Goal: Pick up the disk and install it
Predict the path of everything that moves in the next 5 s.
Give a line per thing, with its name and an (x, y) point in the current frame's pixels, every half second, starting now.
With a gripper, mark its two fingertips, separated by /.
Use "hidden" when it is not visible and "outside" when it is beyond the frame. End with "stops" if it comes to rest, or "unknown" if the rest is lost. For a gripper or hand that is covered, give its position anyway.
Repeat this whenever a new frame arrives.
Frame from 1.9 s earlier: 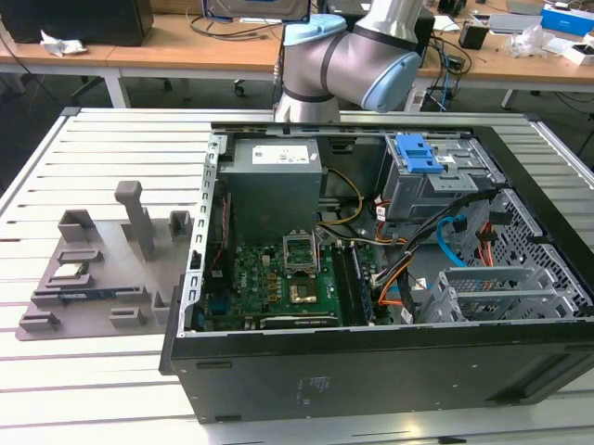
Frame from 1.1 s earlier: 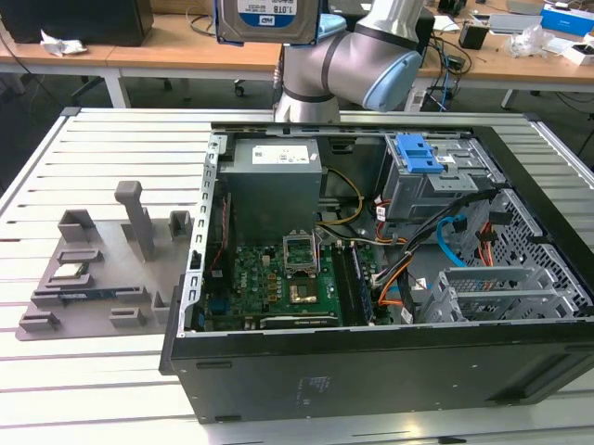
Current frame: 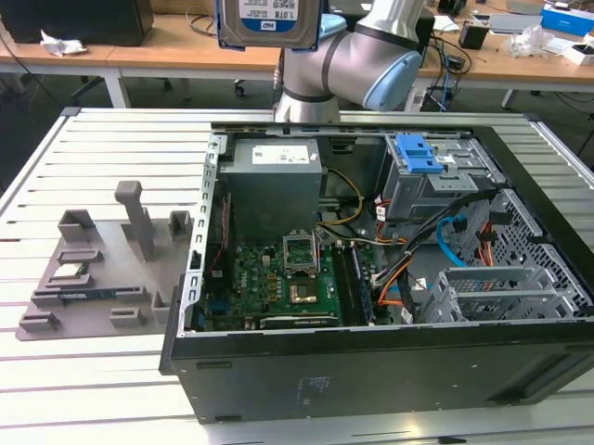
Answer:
hard disk in blue caddy: (269, 8) (270, 9) (270, 10) (270, 10) (271, 11) (271, 12) (272, 14) (272, 16) (273, 21) (273, 24) (273, 31)
gripper: outside outside outside outside outside outside outside outside/(260, 3) (259, 4)/(261, 14) (260, 13)/(261, 23) (260, 20)/(262, 30)

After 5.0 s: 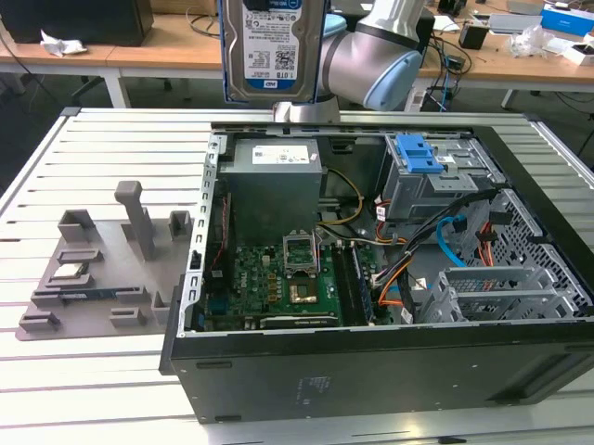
hard disk in blue caddy: (273, 31) (274, 35) (274, 39) (274, 43) (274, 46) (274, 50) (274, 54) (274, 58) (275, 62) (275, 67) (275, 72)
gripper: (260, 20)/(262, 30) (260, 26)/(262, 36) (261, 31)/(263, 42) (261, 35)/(263, 46) (262, 39)/(263, 50) (262, 43)/(263, 55) (262, 48)/(264, 59) (262, 52)/(264, 64) (263, 56)/(264, 68) (263, 61)/(265, 73) (263, 65)/(265, 78)

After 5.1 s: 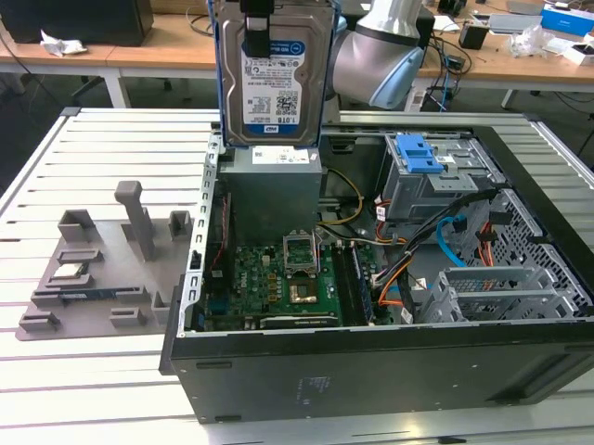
hard disk in blue caddy: (275, 72) (275, 77) (275, 80) (276, 82) stops

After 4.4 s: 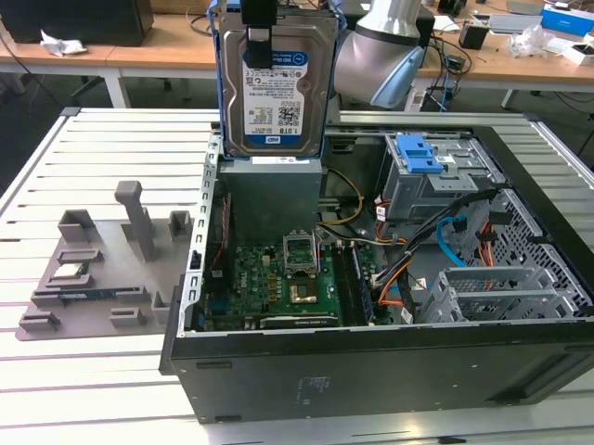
hard disk in blue caddy: (277, 83) (277, 85) (277, 87) (278, 89) (278, 92) (278, 93) (278, 95) stops
gripper: (266, 75)/(268, 89) (266, 75)/(268, 89) (267, 77)/(268, 90) (267, 81)/(269, 95) (267, 83)/(269, 98) (267, 85)/(269, 100) (267, 86)/(270, 101) stops

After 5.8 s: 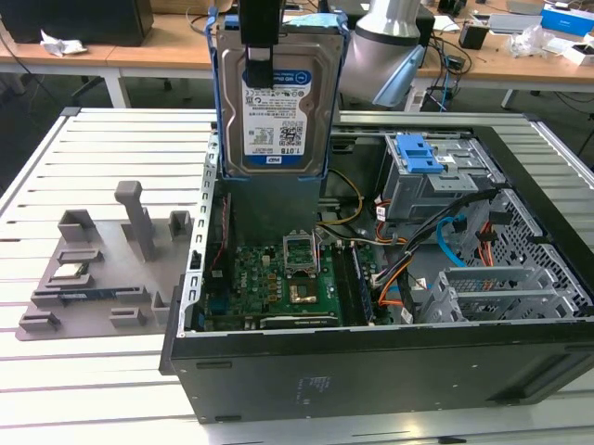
hard disk in blue caddy: (278, 103) (278, 105) (278, 109) (278, 118) (279, 127) (279, 139) (279, 150) (279, 162) (279, 170) (284, 170) (296, 170)
gripper: (268, 94)/(270, 109) (268, 96)/(271, 112) (269, 100)/(271, 116) (270, 108)/(272, 124) (271, 120)/(273, 137) (272, 135)/(275, 154) (273, 141)/(276, 161) (274, 151)/(277, 172) (274, 156)/(277, 178) (275, 156)/(278, 178) (291, 155)/(295, 177)

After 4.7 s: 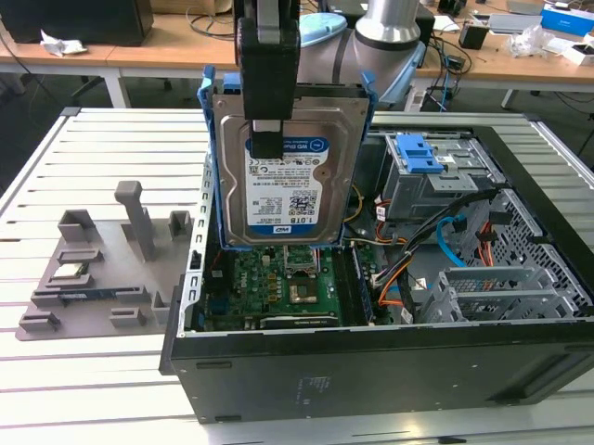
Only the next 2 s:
hard disk in blue caddy: (286, 170) (303, 170) (340, 170) (368, 170) (382, 170)
gripper: (279, 156)/(283, 177) (300, 155)/(304, 176) (338, 153)/(345, 174) (357, 152)/(365, 173) (374, 151)/(383, 171)

